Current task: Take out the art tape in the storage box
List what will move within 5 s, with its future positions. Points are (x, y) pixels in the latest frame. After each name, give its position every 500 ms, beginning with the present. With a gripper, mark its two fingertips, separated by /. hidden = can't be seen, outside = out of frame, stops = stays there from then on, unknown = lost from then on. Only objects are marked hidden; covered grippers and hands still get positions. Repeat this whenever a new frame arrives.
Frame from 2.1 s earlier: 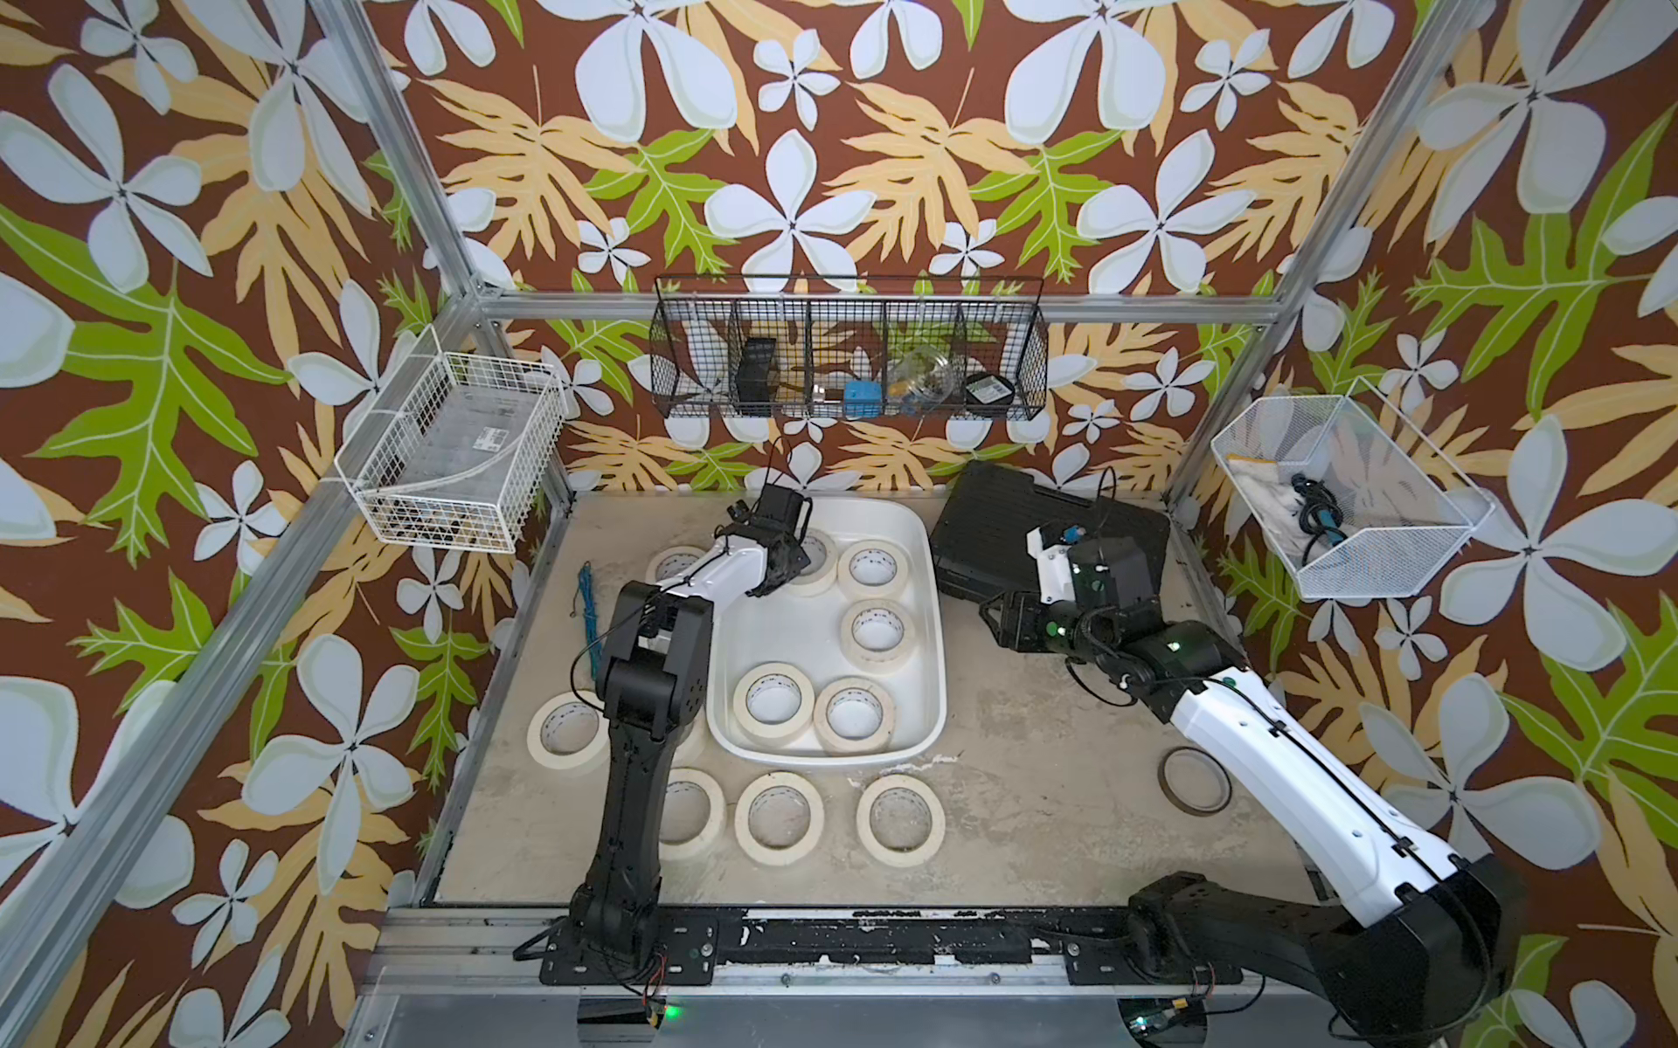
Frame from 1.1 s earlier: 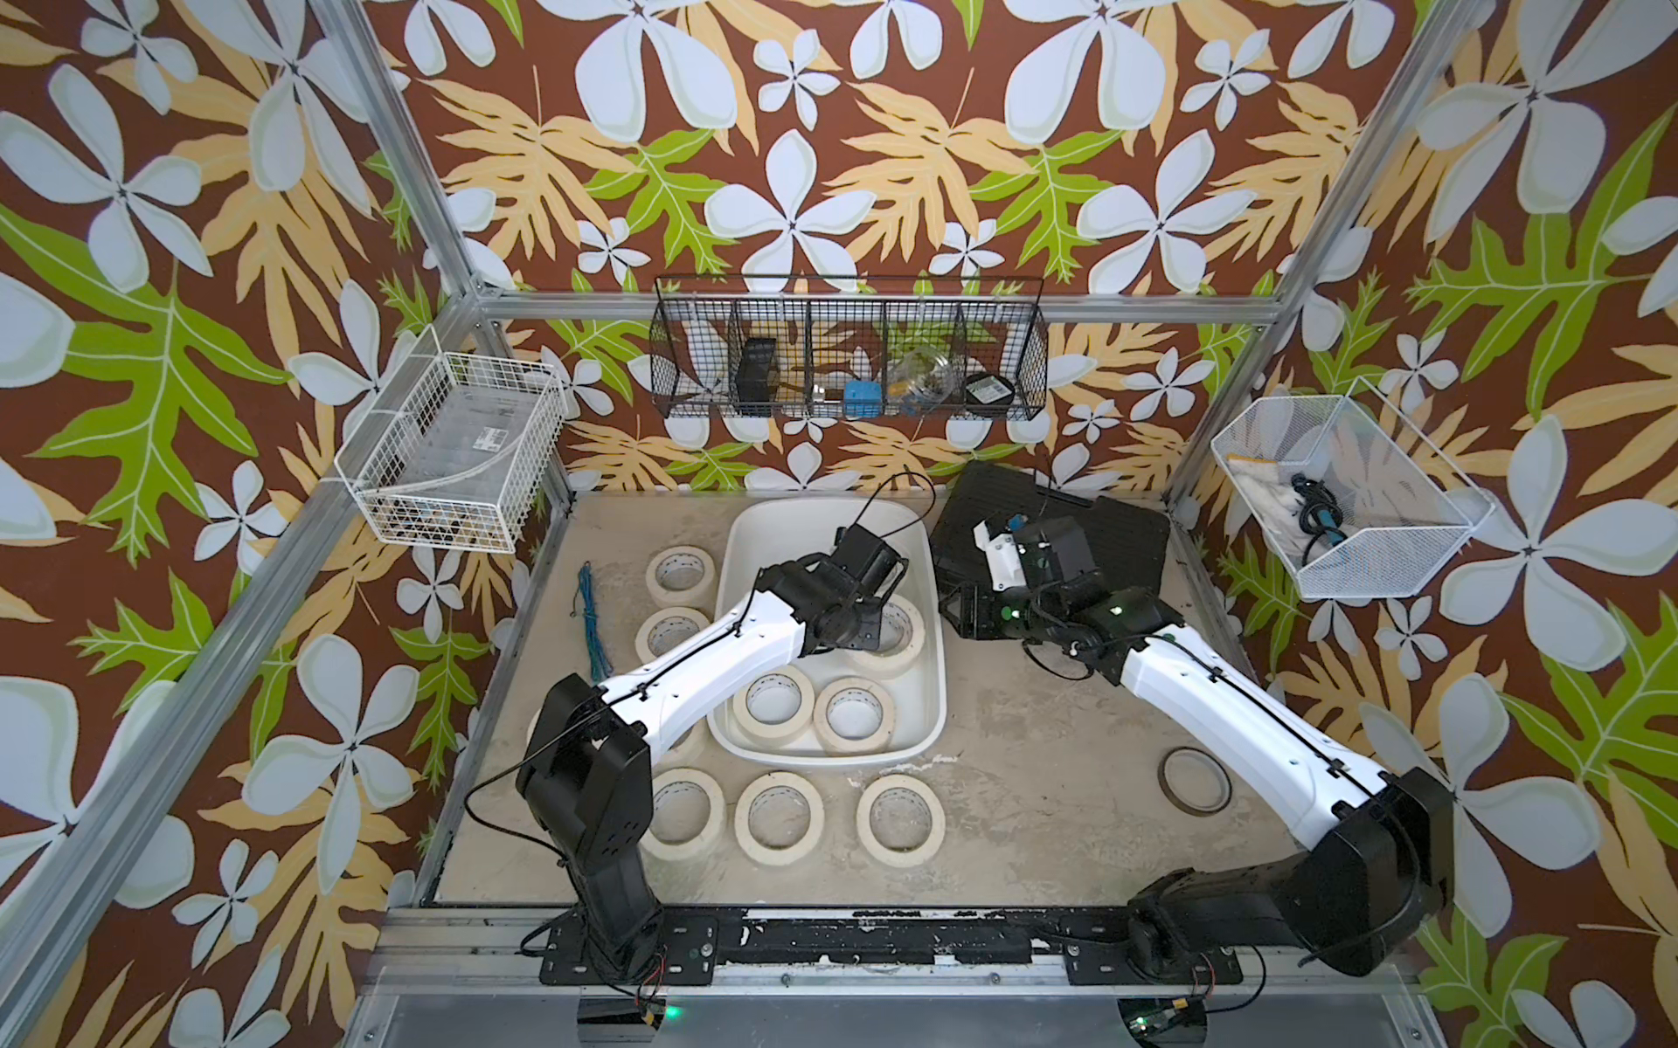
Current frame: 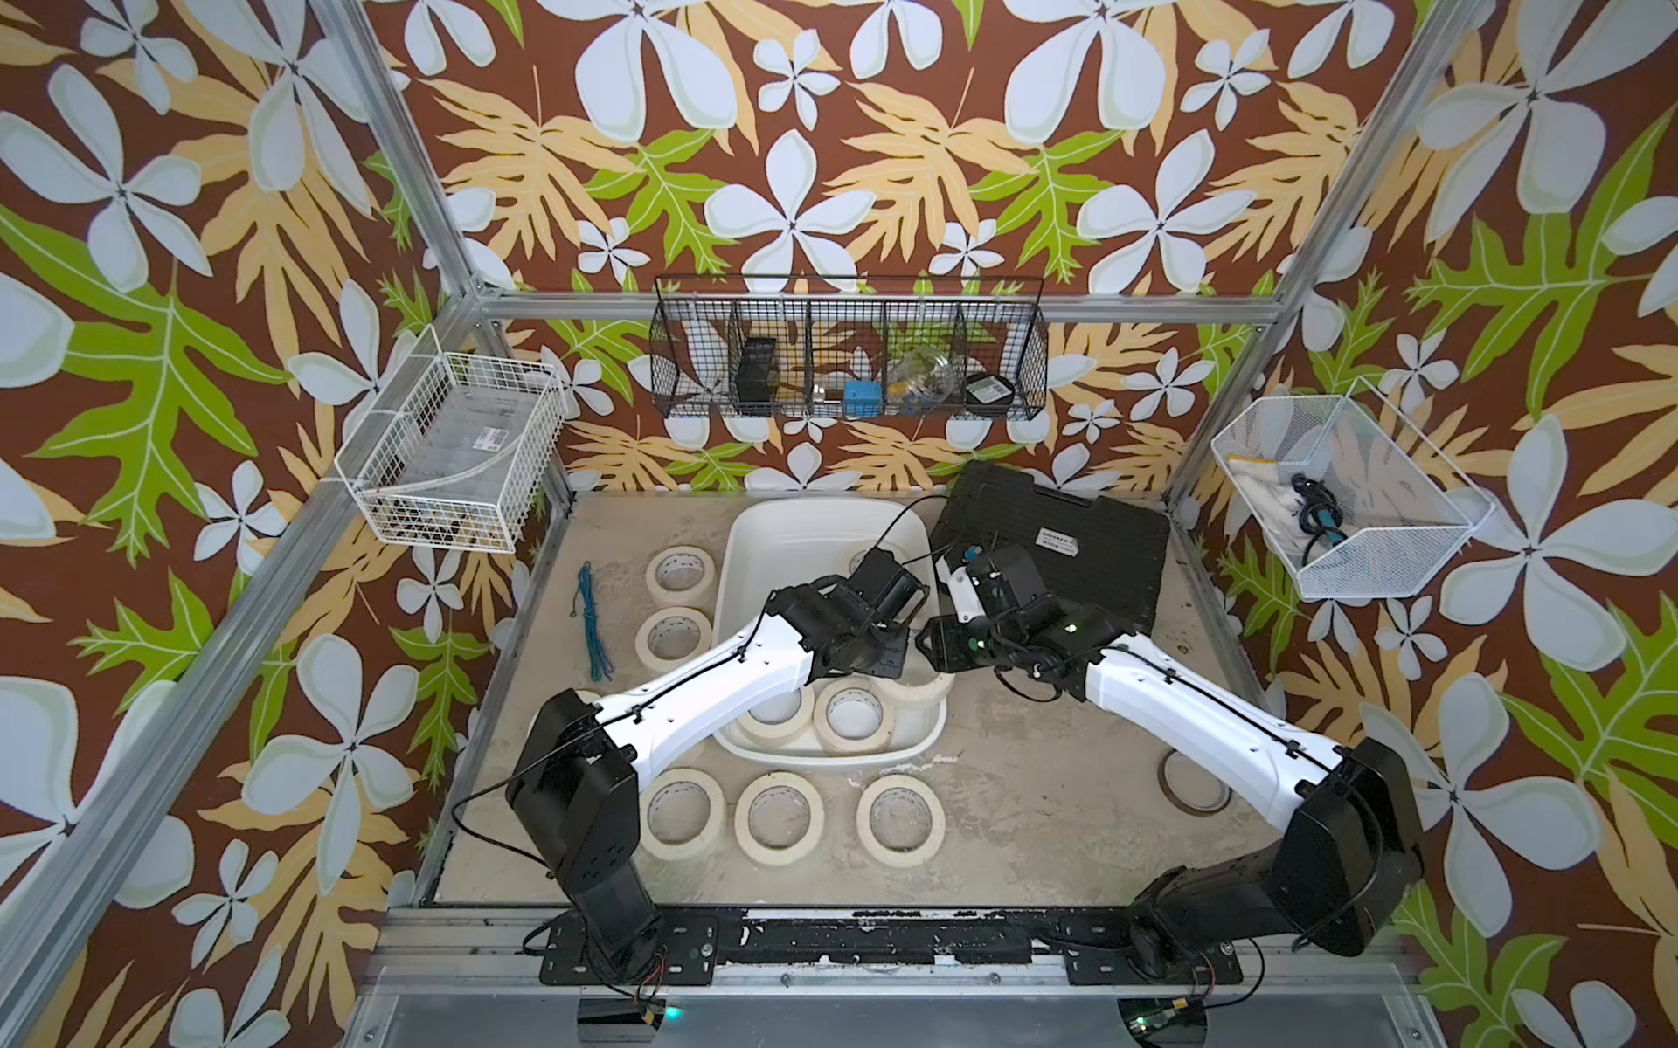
cream masking tape roll: (910, 660) (910, 663) (959, 653) (996, 646) (984, 653) stops
left gripper: (881, 676)/(897, 665) (878, 679)/(902, 663) (881, 667)/(898, 637) (884, 658)/(894, 616) (883, 658)/(891, 616) (880, 661)/(889, 619) (878, 663)/(889, 621) (868, 655)/(878, 616) (852, 654)/(867, 624) (846, 657)/(867, 634) (850, 654)/(869, 638)
right gripper: (918, 639)/(936, 668) (931, 642)/(944, 658) (982, 638)/(993, 655) (1020, 636)/(1030, 654) (1007, 645)/(1015, 663) (997, 644)/(1005, 663) (999, 626)/(1009, 652) (1007, 624)/(1023, 655) (987, 657)/(1013, 691) (983, 671)/(1009, 705) (983, 669)/(1009, 705)

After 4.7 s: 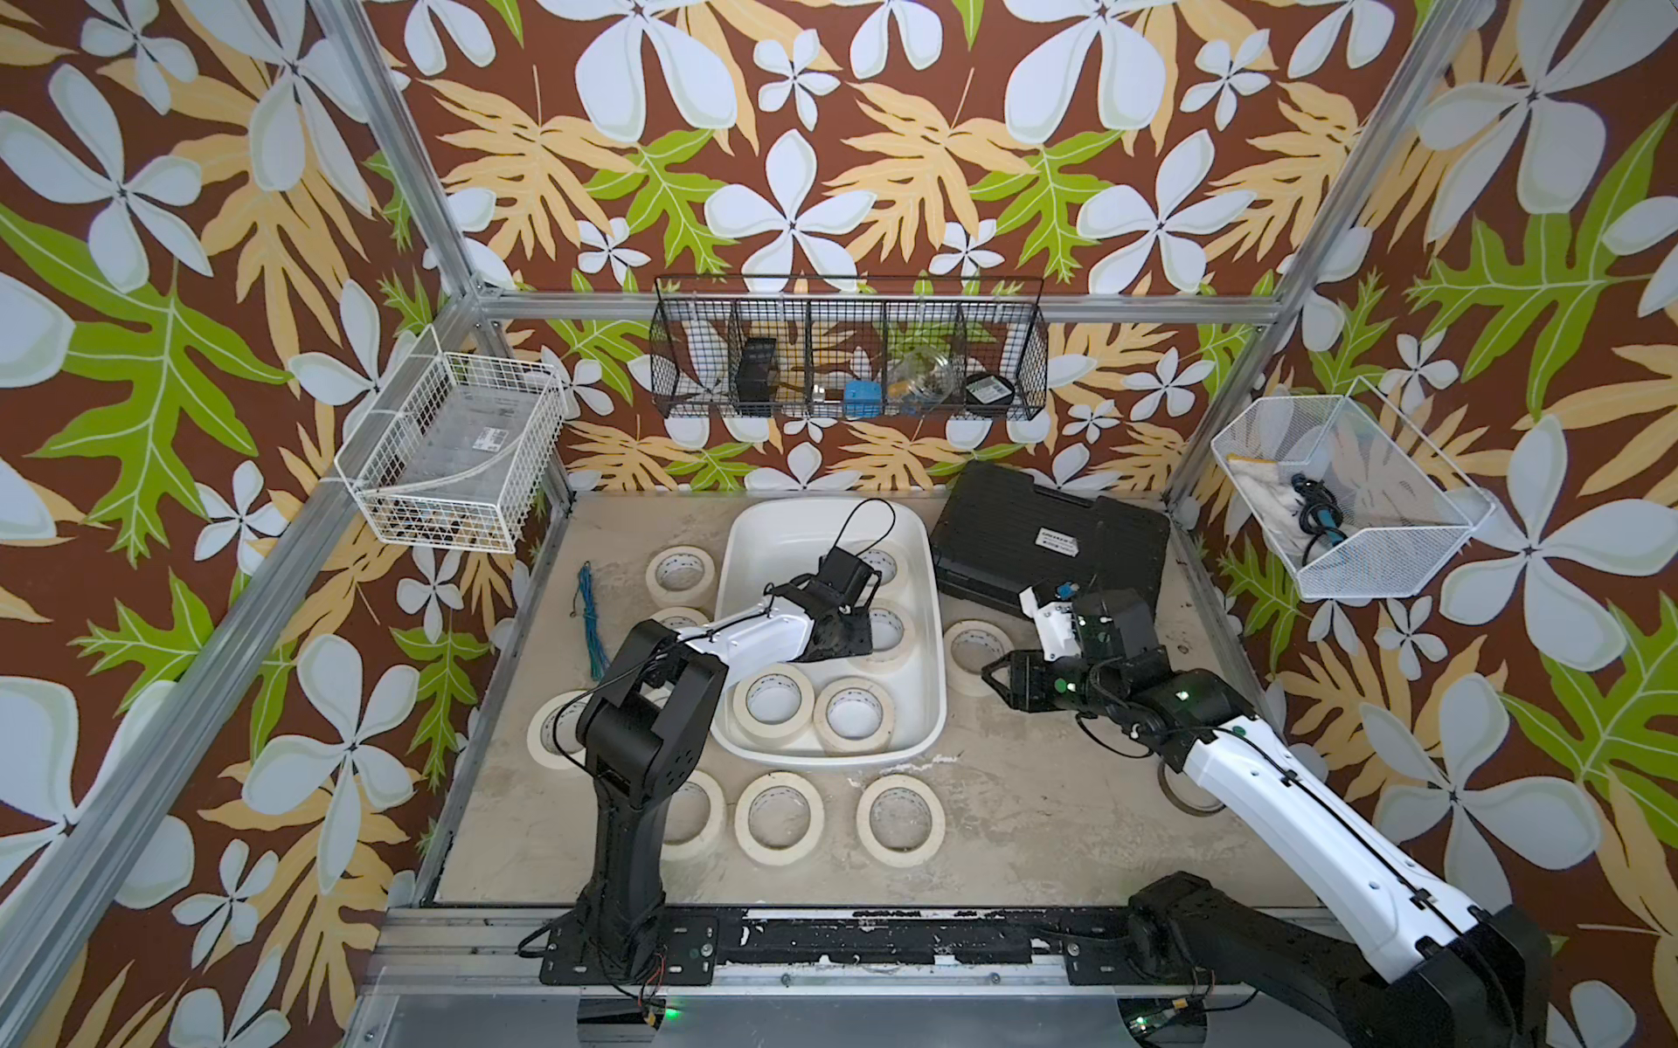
cream masking tape roll: (878, 631) (878, 634) (886, 634) (895, 634) (897, 639) (894, 647) (890, 649) (895, 647) (924, 634) (996, 619) (1051, 643)
right gripper: (983, 671)/(1009, 705) (983, 668)/(1009, 705) (982, 648)/(1008, 686) (981, 629)/(1007, 668) (942, 609)/(966, 646) (904, 613)/(928, 649) (900, 619)/(924, 653) (912, 619)/(929, 649) (945, 610)/(959, 635) (1020, 602)/(1032, 625) (1075, 638)/(1085, 658)

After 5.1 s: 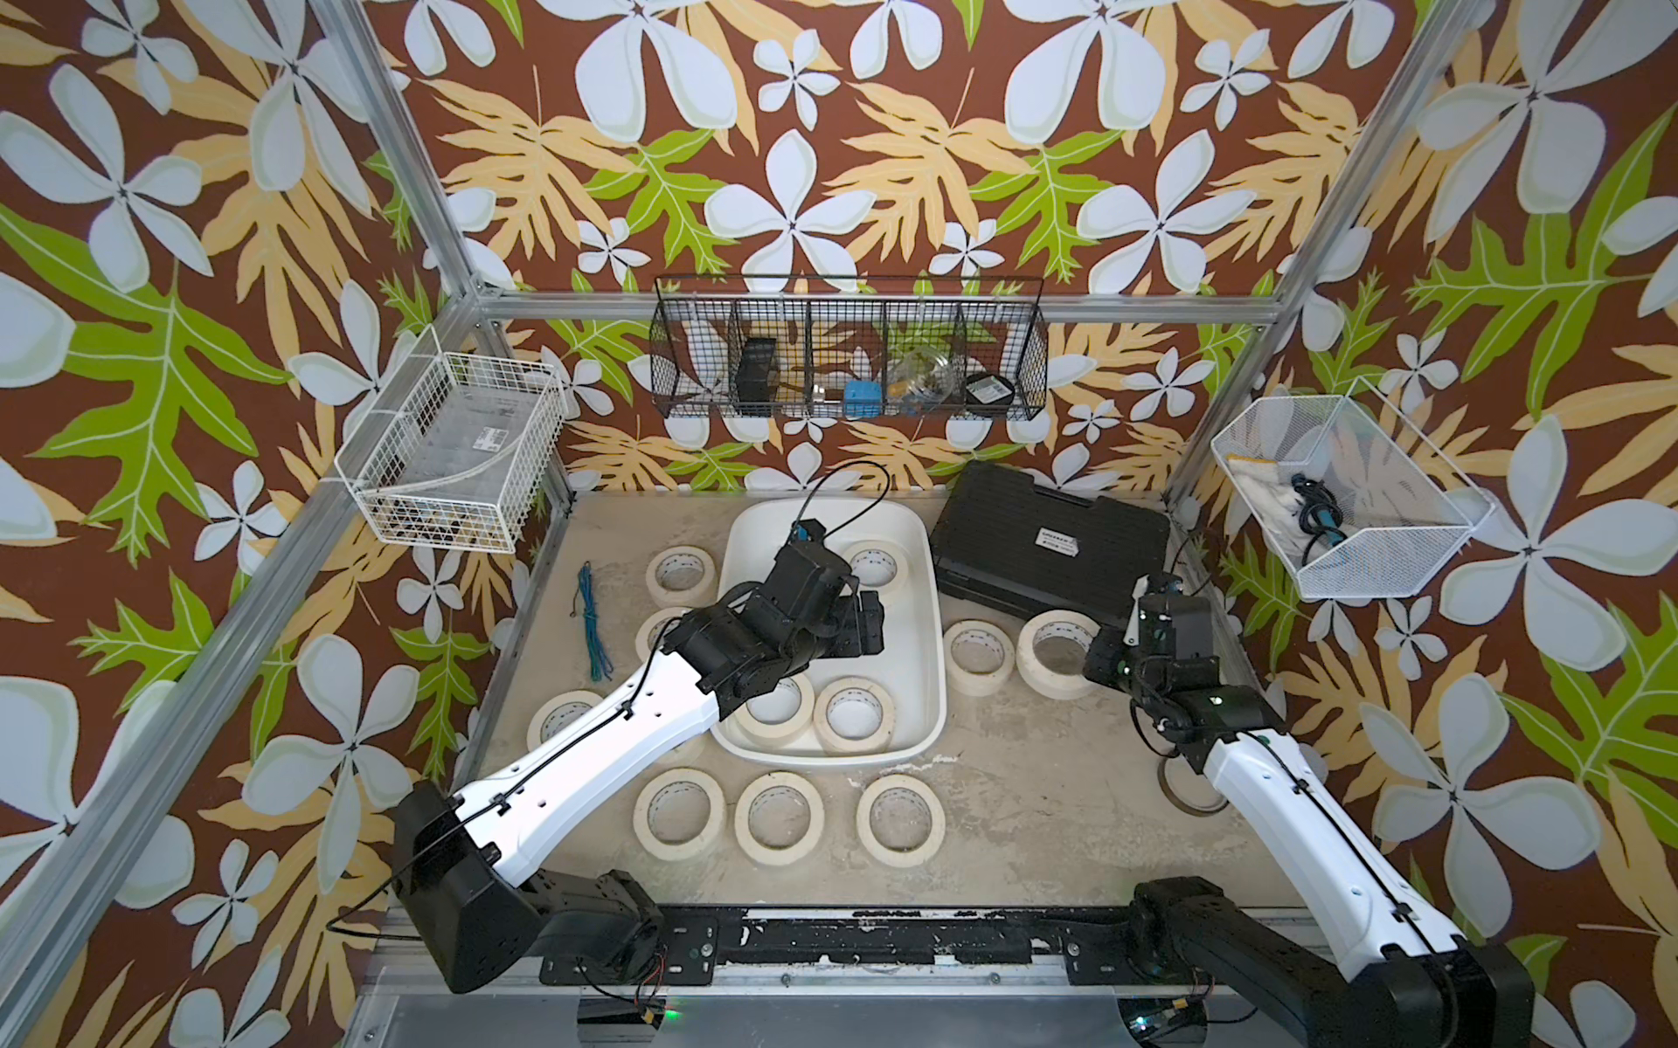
left gripper: (876, 652)/(881, 610) (878, 655)/(884, 613) (878, 655)/(884, 613) (873, 658)/(878, 616) (873, 660)/(878, 618) (861, 621)/(868, 581) (856, 594)/(874, 565) (852, 589)/(877, 570) (849, 595)/(873, 576) (846, 595)/(865, 580) (842, 603)/(858, 590)
right gripper: (1085, 652)/(1096, 671) (1075, 679)/(1088, 694) (1083, 684)/(1096, 700) (1080, 684)/(1096, 700) (1078, 676)/(1096, 697) (1074, 656)/(1092, 681) (1053, 651)/(1071, 683) (1032, 652)/(1053, 686) (1028, 650)/(1051, 684) stops

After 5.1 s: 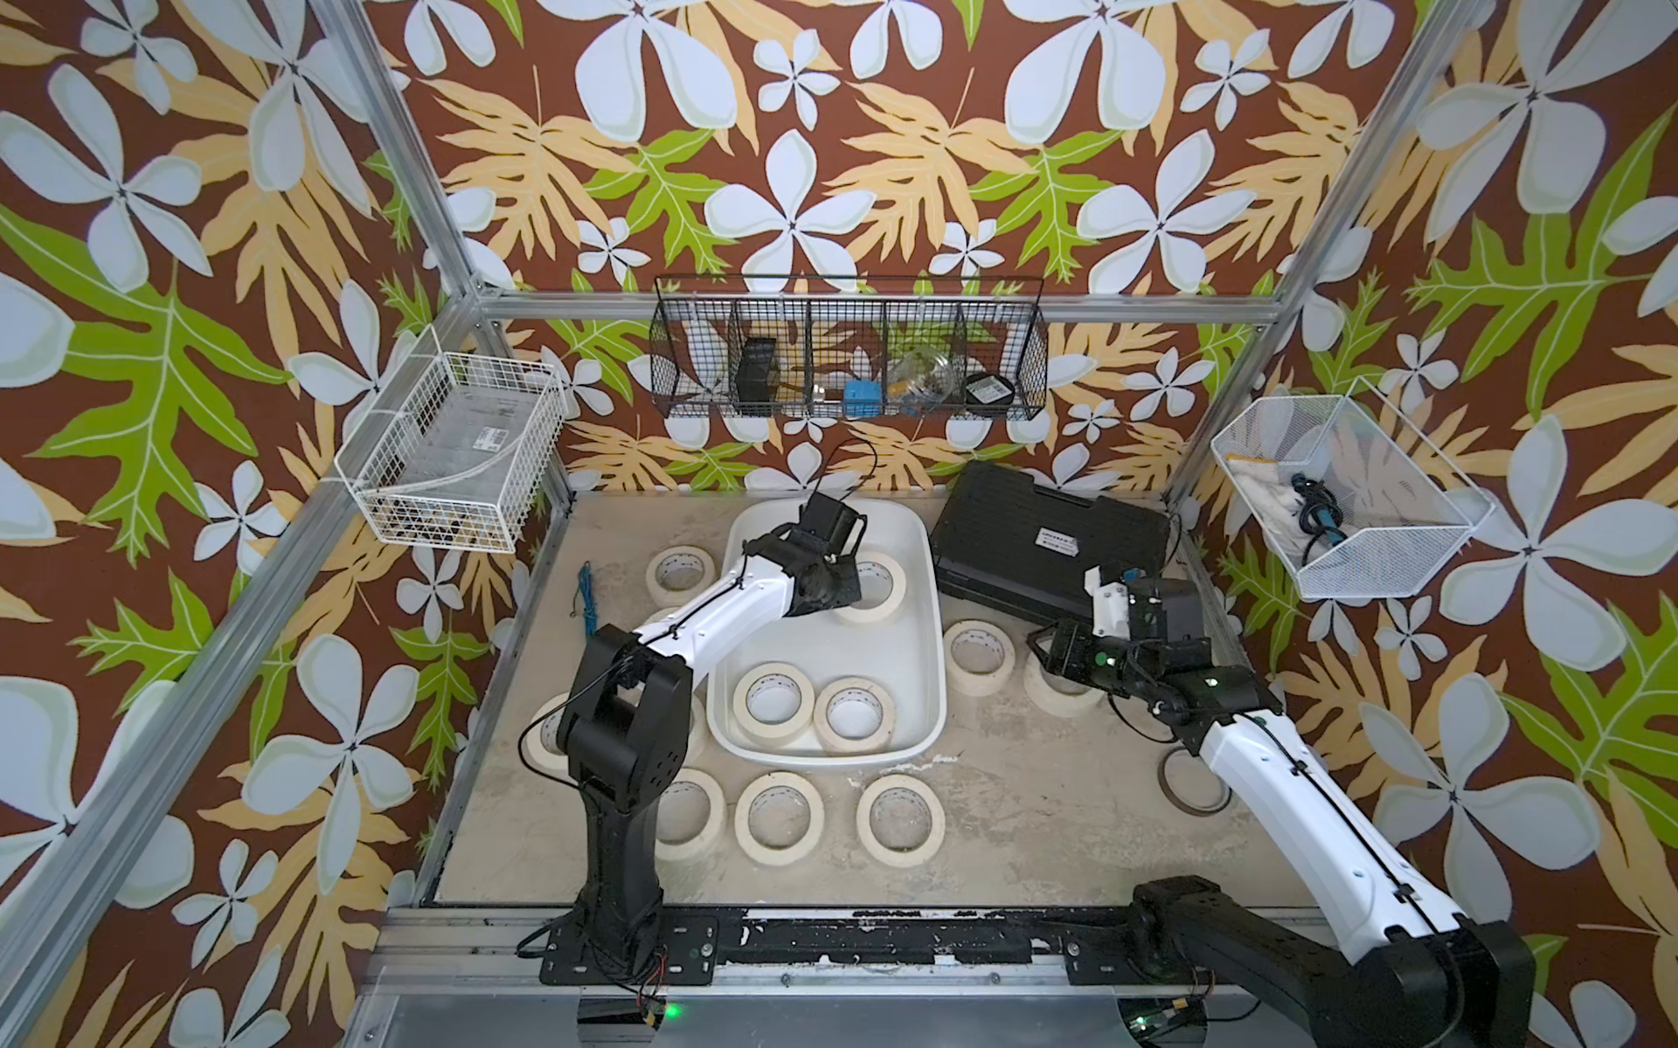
cream masking tape roll: (868, 584) (884, 639) (894, 663) (894, 673) (900, 674) (947, 659) (983, 670) (997, 716) (988, 730) stops
left gripper: (842, 605)/(857, 592) (857, 660)/(873, 647) (865, 684)/(884, 671) (868, 692)/(886, 679) (866, 693)/(887, 678) (875, 684)/(890, 650) (882, 678)/(892, 633) (883, 676)/(894, 632) (876, 680)/(886, 636) (867, 681)/(877, 639) (859, 683)/(871, 642)
right gripper: (1028, 637)/(1049, 673) (981, 629)/(1007, 668) (926, 652)/(952, 692) (907, 652)/(931, 692) (917, 656)/(935, 682) (968, 646)/(983, 670) (1006, 661)/(1019, 684) (1021, 710)/(1032, 730) (1010, 723)/(1021, 741) stops

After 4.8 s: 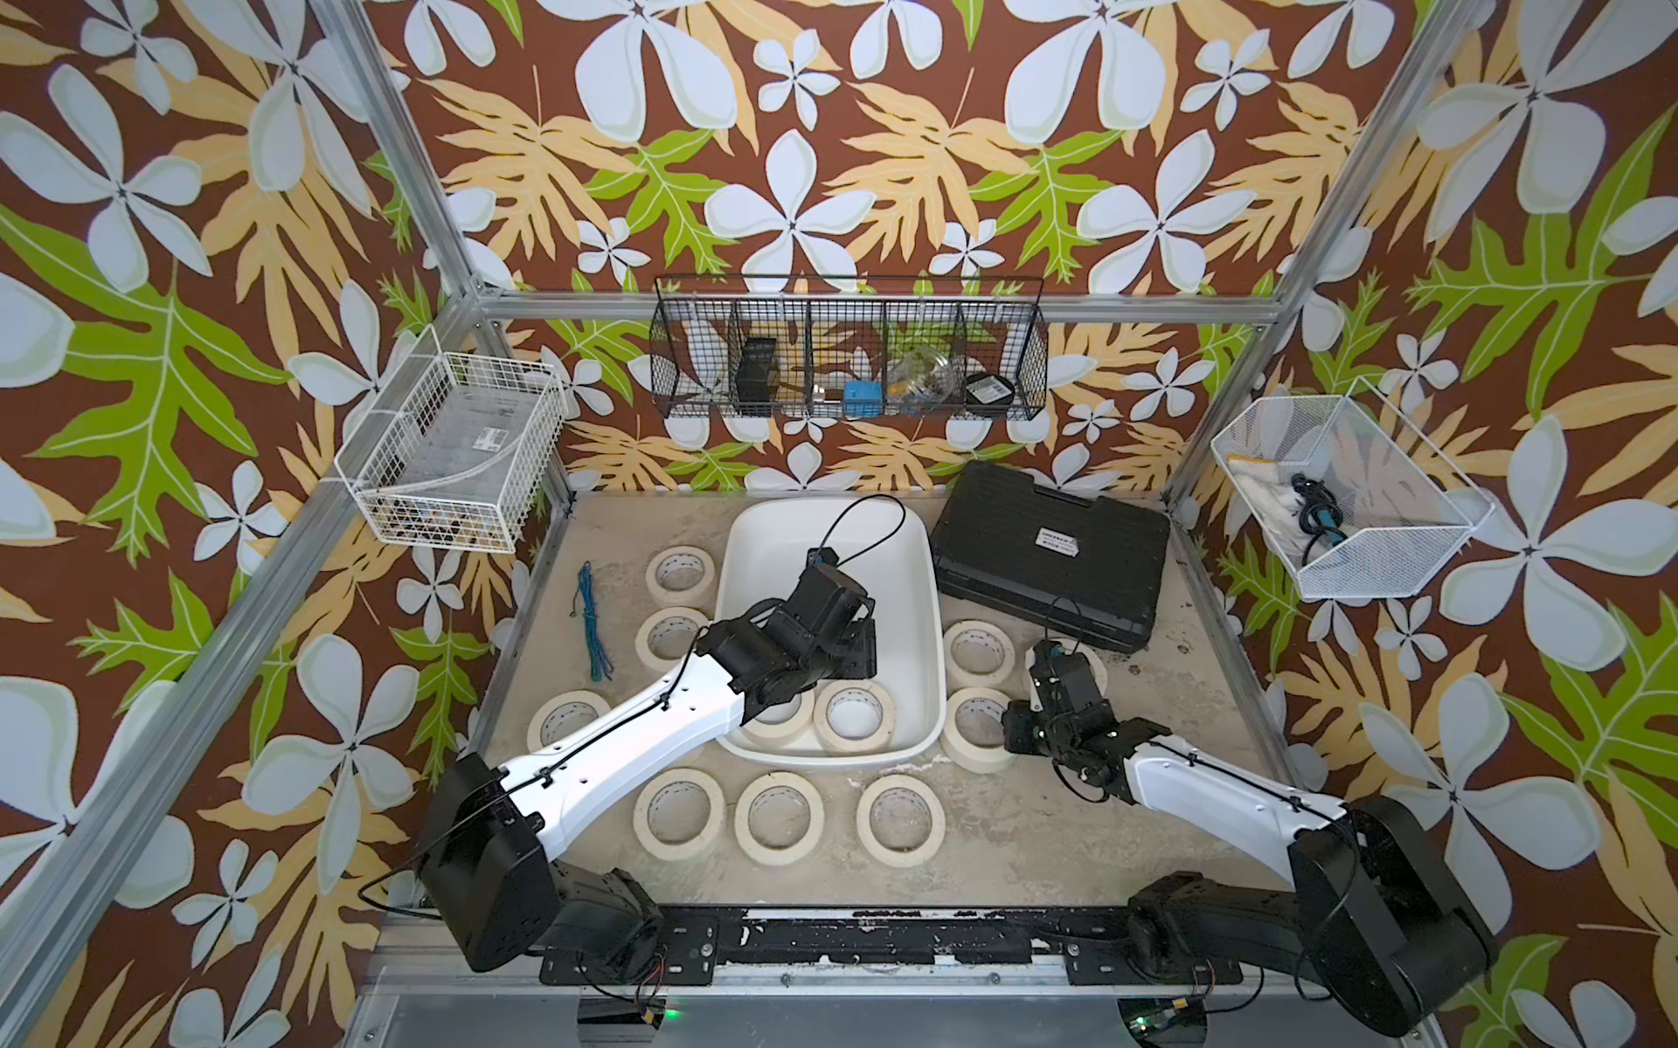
cream masking tape roll: (855, 713) (855, 713) (855, 713) (855, 713) (855, 713) (858, 714) (864, 711) (872, 688) (884, 670) (896, 670) (902, 672)
left gripper: (865, 681)/(876, 639) (849, 686)/(863, 647) (829, 697)/(857, 697) (827, 695)/(854, 703) (826, 694)/(852, 705) (833, 705)/(856, 716) (841, 705)/(859, 715) (849, 691)/(867, 698) (860, 681)/(878, 686) (872, 683)/(891, 687) (879, 686)/(897, 683)
right gripper: (1002, 718)/(1012, 741) (996, 715)/(1009, 749) (991, 697)/(1009, 734) (993, 701)/(1011, 739) (994, 702)/(1012, 741) (992, 704)/(1012, 743) (990, 700)/(1009, 740) (971, 679)/(993, 720) (946, 661)/(971, 703) (921, 657)/(946, 697) (916, 654)/(939, 689)

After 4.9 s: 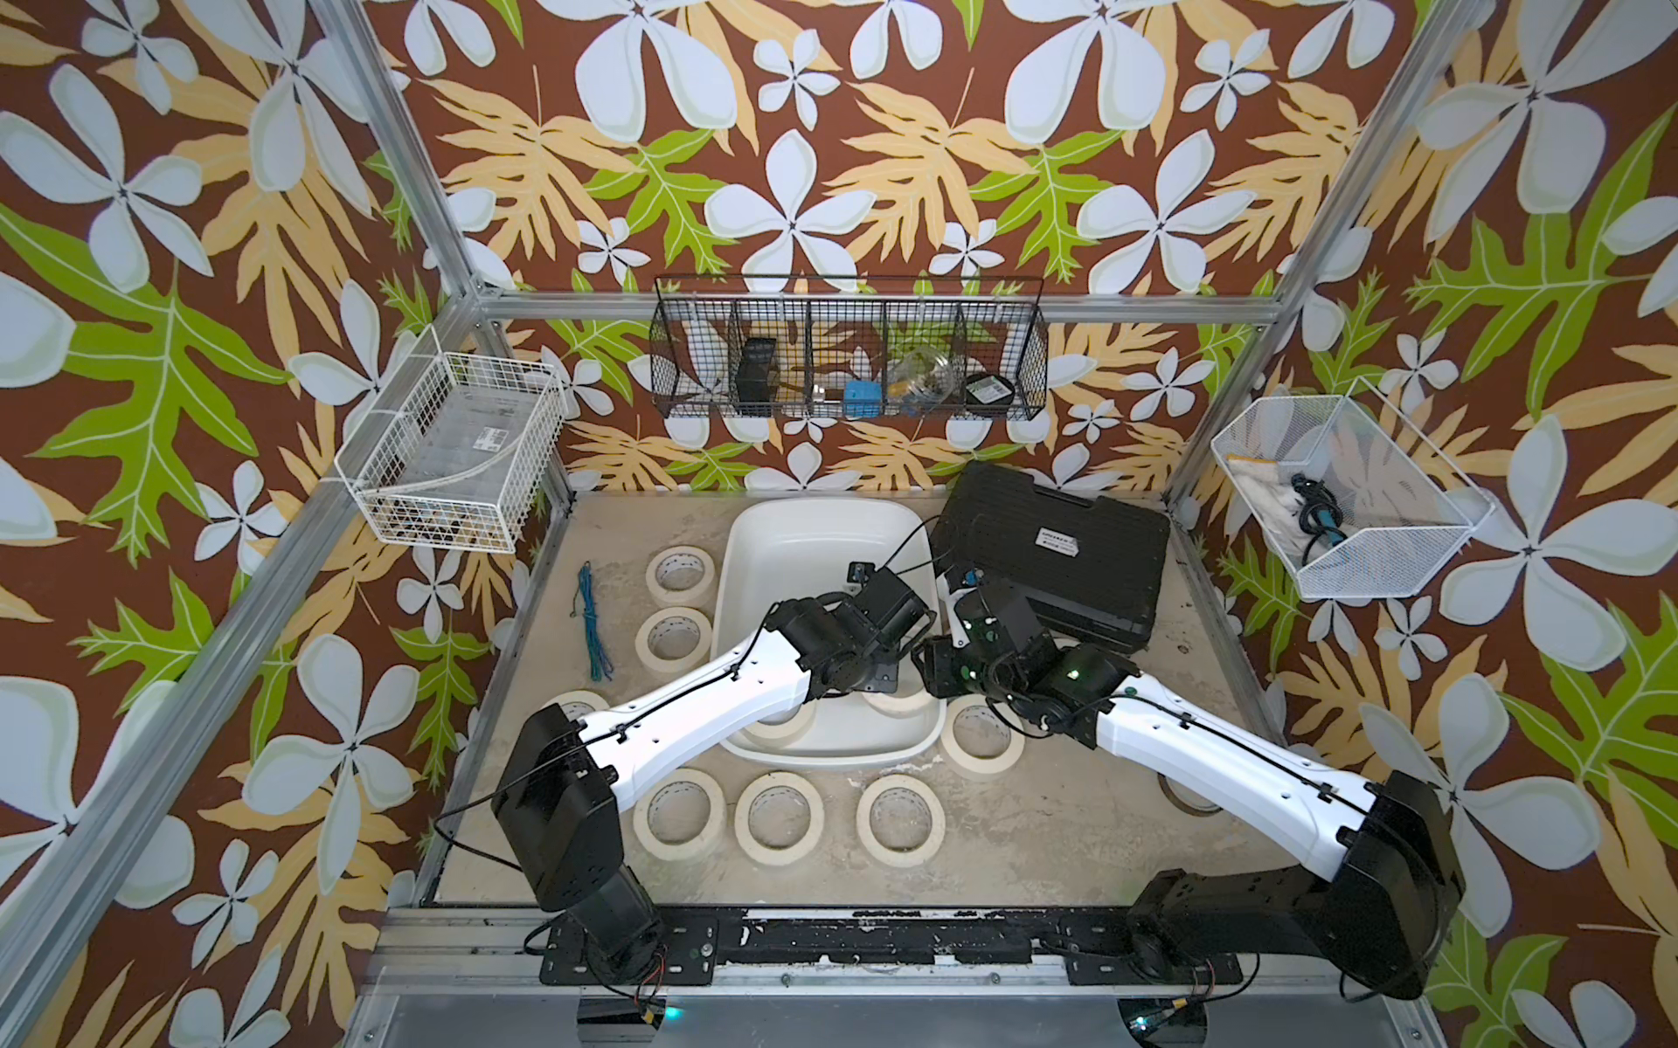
cream masking tape roll: (899, 673) (914, 666) (966, 675) (1036, 696) (1064, 720) (1083, 749) (1080, 757) (1089, 747) stops
left gripper: (876, 686)/(894, 689) (894, 686)/(911, 659) (896, 681)/(911, 643) (889, 674)/(902, 637) (888, 677)/(901, 640) (886, 679)/(899, 642) (884, 679)/(897, 642) (879, 674)/(892, 637) (853, 667)/(865, 634) (809, 673)/(831, 656) (790, 682)/(815, 676)
right gripper: (912, 655)/(936, 692) (933, 651)/(949, 680) (987, 667)/(999, 691) (1056, 696)/(1066, 716) (1079, 728)/(1090, 746) (1091, 757)/(1104, 773) (1080, 765)/(1096, 781) (1085, 745)/(1104, 770) (1084, 720)/(1105, 750) (1077, 689)/(1095, 723) (1060, 688)/(1080, 724)

